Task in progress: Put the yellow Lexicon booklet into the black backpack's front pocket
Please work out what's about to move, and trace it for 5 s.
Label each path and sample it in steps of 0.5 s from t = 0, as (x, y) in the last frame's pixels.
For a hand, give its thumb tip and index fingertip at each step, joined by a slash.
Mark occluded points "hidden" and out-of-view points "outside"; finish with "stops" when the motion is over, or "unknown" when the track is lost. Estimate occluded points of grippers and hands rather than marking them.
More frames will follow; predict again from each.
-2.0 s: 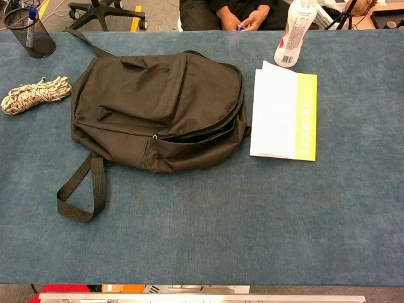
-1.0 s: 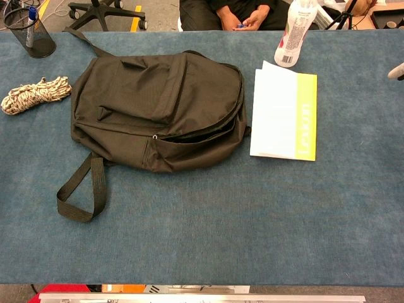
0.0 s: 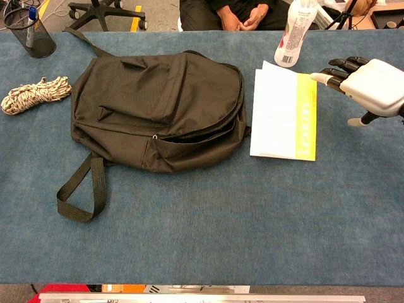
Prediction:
yellow and white Lexicon booklet: (284, 114) (284, 114) (282, 114) (276, 114) (268, 113) (256, 110) (254, 106) (256, 79) (278, 43) (322, 22) (349, 22)
yellow ball: hidden hidden hidden hidden hidden hidden hidden (279, 103) (328, 132) (371, 152) (392, 158)
left robot hand: outside outside outside outside outside outside outside outside outside (50, 127)/(85, 83) (103, 133)/(142, 93)
right robot hand: (349, 122)/(312, 76) (329, 118)/(290, 79) (316, 118)/(275, 87) (308, 116)/(267, 92) (299, 112)/(258, 88) (287, 106)/(260, 93) (282, 98)/(268, 92) (280, 68)/(272, 53) (314, 27)/(304, 15) (368, 3)/(356, 0) (391, 6)/(381, 0)
human hand on the left: (242, 25)/(237, 30) (241, 23)/(237, 29) (242, 18)/(239, 25) (243, 8)/(244, 16) (242, 6)/(244, 13) (242, 4)/(245, 11) (242, 4)/(245, 11) (243, 3)/(246, 9) (246, 1)/(249, 6) (246, 2)/(249, 6) (246, 3)/(248, 9)
human hand on the right: (245, 24)/(242, 28) (245, 21)/(242, 26) (247, 12)/(244, 18) (250, 2)/(251, 7) (248, 0)/(250, 2) (249, 0)/(251, 1) (249, 0)/(251, 1) outside outside outside (253, 1)/(253, 6)

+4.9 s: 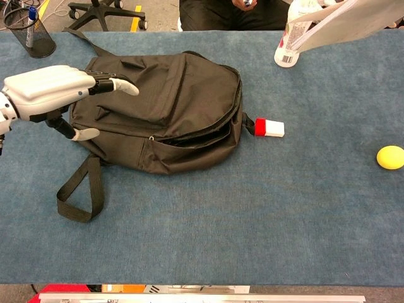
yellow and white Lexicon booklet: (347, 22) (355, 21) (363, 20) (368, 21) (370, 22) (373, 21) (373, 21) (372, 22) (371, 23) stops
yellow ball: (391, 158) (399, 159) (402, 160) stops
blue and white twist puzzle: (247, 2) (242, 12) (239, 23) (239, 27) stops
left robot hand: (97, 133)/(137, 92) (126, 133)/(164, 94) (159, 134)/(196, 96) (183, 138)/(218, 100) (197, 141)/(227, 103) (200, 137)/(223, 103) (199, 126)/(217, 94) (199, 121)/(213, 95) (197, 104)/(209, 84) (195, 98)/(206, 82) (200, 108)/(216, 92)
human hand on the left: (246, 3)/(249, 8) (245, 5)/(243, 15) (243, 17)/(236, 25) (242, 26)/(234, 30) stops
human hand on the right: (252, 0)/(254, 5) (254, 4)/(251, 10) (256, 17)/(256, 23) (258, 25)/(260, 30) (257, 25)/(259, 30) (255, 25)/(258, 30) (255, 25)/(258, 30) (255, 25)/(258, 30) (254, 25)/(256, 30) stops

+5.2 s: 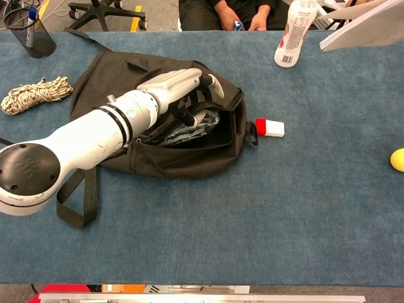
yellow and white Lexicon booklet: (370, 25) (371, 26) (366, 28) (326, 40) (277, 55) (240, 68) (219, 78) (199, 89) (189, 95) (187, 99) (192, 101)
black backpack: (158, 116) (158, 116) (159, 111) (159, 104) (158, 103) (162, 103) (168, 103) (168, 103) (166, 103) stops
left robot hand: (204, 113)/(222, 97) (203, 105)/(215, 98) (188, 68)/(195, 59) (171, 40)/(178, 29) (165, 36)/(172, 25) (170, 36)/(177, 24) (179, 33)/(187, 21) (178, 29)/(187, 17) (177, 28)/(186, 17) stops
right robot hand: outside outside outside (351, 28)/(344, 9) (314, 38)/(306, 22) (270, 50)/(258, 37) (247, 60)/(233, 50) (221, 77)/(206, 67) (212, 84)/(198, 73) (211, 89)/(198, 77) (215, 90)/(204, 78)

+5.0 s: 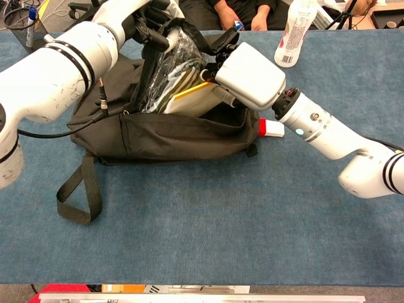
yellow and white Lexicon booklet: (192, 101) (197, 106) (196, 107) (187, 107) (181, 109) (186, 110) (192, 109) (199, 110) (205, 116) (206, 129) (203, 136)
black backpack: (164, 105) (164, 105) (164, 105) (163, 105) (158, 106) (159, 108) (161, 108) (163, 108) (164, 115) (164, 126) (164, 129)
blue and white twist puzzle: (239, 26) (239, 26) (239, 26) (239, 26) (238, 26) (236, 27) (233, 21) (241, 17) (248, 15) (244, 17) (236, 19)
left robot hand: (175, 30)/(184, 18) (175, 31)/(183, 18) (176, 31)/(185, 19) (178, 33)/(186, 21) (176, 33)/(185, 21) (180, 35)/(188, 23) (182, 36)/(190, 24) (177, 36)/(187, 24) (178, 48)/(191, 36) (190, 90)/(209, 67) (189, 116)/(211, 77)
right robot hand: (215, 90)/(204, 78) (230, 99)/(217, 86) (228, 103)/(215, 86) (211, 106)/(200, 90) (204, 109)/(198, 99) (208, 111)/(201, 98) (213, 112)/(199, 88) (227, 111)/(200, 75) (258, 105)/(225, 53) (312, 88)/(283, 20) (343, 73)/(319, 0)
human hand on the left: (241, 25)/(232, 30) (241, 25)/(232, 30) (241, 25)/(232, 30) (241, 25)/(232, 30) (242, 25)/(233, 30) (243, 27)/(233, 30) (240, 24)/(229, 29) (240, 21)/(235, 29) (241, 19)/(240, 29) (239, 18)/(238, 29) (234, 16)/(232, 30)

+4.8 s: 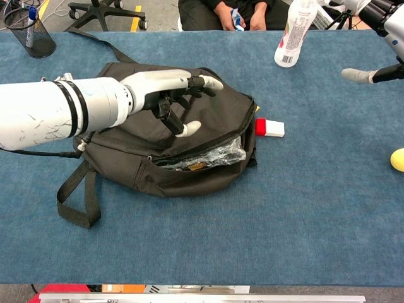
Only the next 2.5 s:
blue and white twist puzzle: (237, 20) (236, 19) (232, 21) (227, 25) stops
left robot hand: (199, 124)/(221, 88) (175, 104)/(196, 61) (127, 87)/(147, 40) (46, 82)/(59, 37) (0, 85)/(6, 41) outside
human hand on the left: (235, 16)/(233, 30) (234, 16)/(231, 29) (236, 20)/(229, 29) (240, 27)/(227, 28) stops

